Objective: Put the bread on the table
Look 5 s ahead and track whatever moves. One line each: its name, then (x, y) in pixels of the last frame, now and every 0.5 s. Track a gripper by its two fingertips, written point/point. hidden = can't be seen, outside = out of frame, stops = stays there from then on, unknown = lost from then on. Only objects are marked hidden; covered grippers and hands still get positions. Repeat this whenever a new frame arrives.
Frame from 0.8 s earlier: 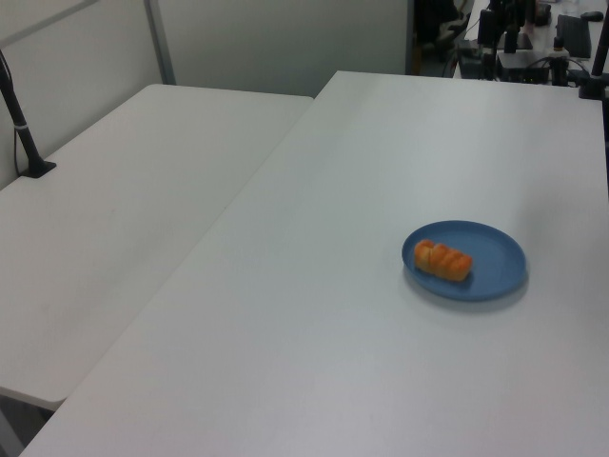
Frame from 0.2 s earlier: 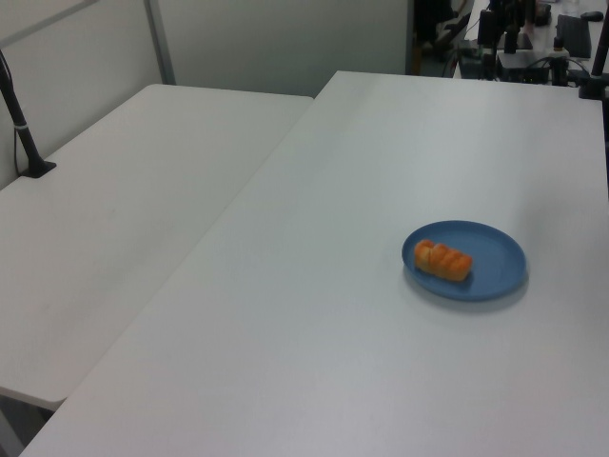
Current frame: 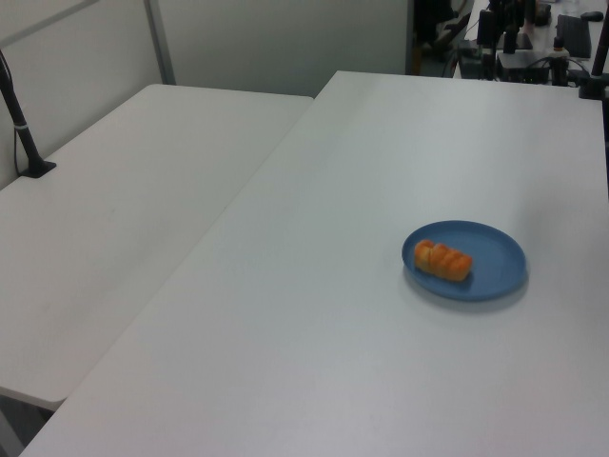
orange bread roll: (442, 261) (442, 261) (442, 261) (442, 261) (441, 262) (443, 262) (445, 249) (460, 184) (483, 97) (491, 85) (492, 106)
gripper: (508, 52)/(488, 66) (490, 67)/(475, 82) (479, 110)/(466, 129) (448, 186)/(432, 209) (450, 230)/(432, 257) (449, 253)/(430, 278) (440, 261)/(433, 269) (454, 193)/(450, 197) (476, 104)/(473, 106) (495, 76)/(492, 79) (483, 116)/(480, 119)

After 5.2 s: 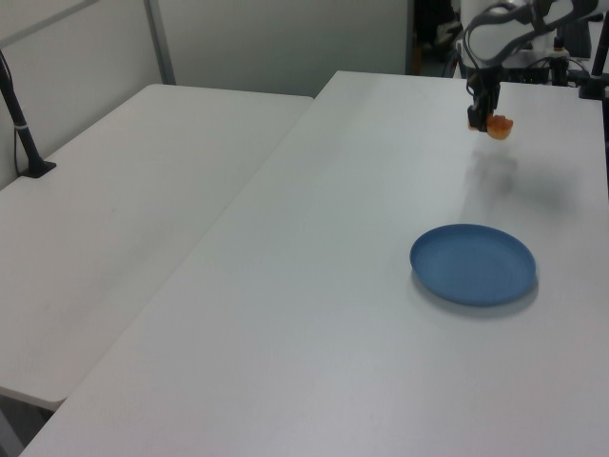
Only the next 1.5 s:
orange bread roll: (490, 125) (497, 135) (496, 147) (496, 147)
gripper: (485, 129)/(482, 132) (494, 137)/(487, 146) (497, 137)/(486, 154) (495, 129)/(483, 147)

